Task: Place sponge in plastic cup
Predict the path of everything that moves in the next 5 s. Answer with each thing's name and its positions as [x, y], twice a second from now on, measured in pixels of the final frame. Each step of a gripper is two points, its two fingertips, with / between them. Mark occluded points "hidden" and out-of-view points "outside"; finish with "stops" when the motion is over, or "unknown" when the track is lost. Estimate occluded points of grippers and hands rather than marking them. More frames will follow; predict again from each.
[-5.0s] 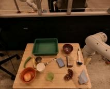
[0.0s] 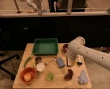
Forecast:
robot's right gripper: [72, 66]/[65, 55] [70, 67]/[63, 57] [68, 68]/[61, 58] [65, 69]/[59, 59] [63, 70]/[56, 60] [63, 70]/[56, 61] [64, 70]/[57, 61] [65, 70]/[58, 61] stops

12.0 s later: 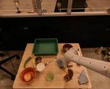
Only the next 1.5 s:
robot's right gripper: [63, 67]/[60, 61] [62, 65]/[62, 64] [63, 65]/[63, 64] [63, 65]/[63, 64]

